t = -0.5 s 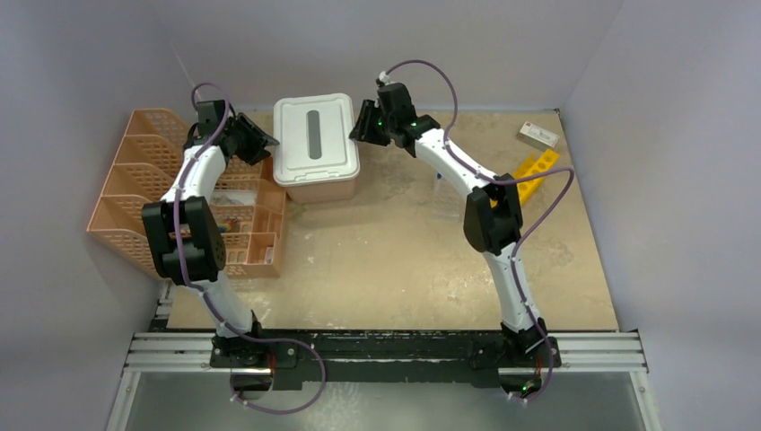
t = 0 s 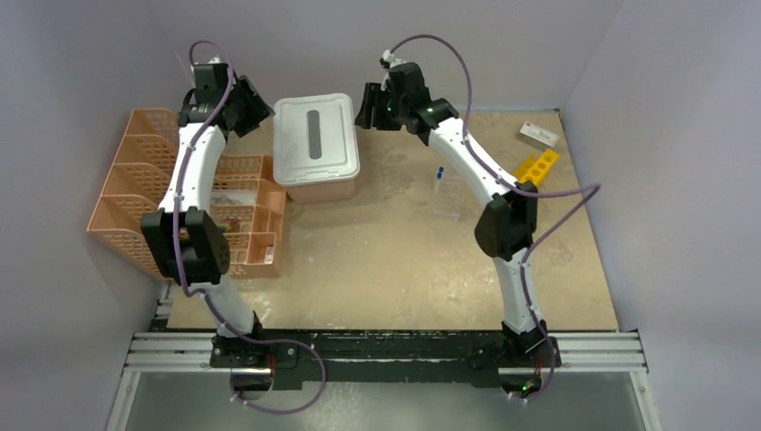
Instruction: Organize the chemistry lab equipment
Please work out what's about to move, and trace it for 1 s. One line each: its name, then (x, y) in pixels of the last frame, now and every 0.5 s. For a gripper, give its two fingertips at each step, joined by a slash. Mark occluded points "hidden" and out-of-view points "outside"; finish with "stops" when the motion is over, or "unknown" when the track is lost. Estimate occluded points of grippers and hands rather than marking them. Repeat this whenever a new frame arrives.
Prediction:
robot's left gripper: (259, 123)/(274, 112) (237, 149)/(265, 132) (203, 181)/(237, 163)
robot's right gripper: (356, 122)/(373, 122) (443, 156)/(473, 156) (518, 198)/(561, 208)

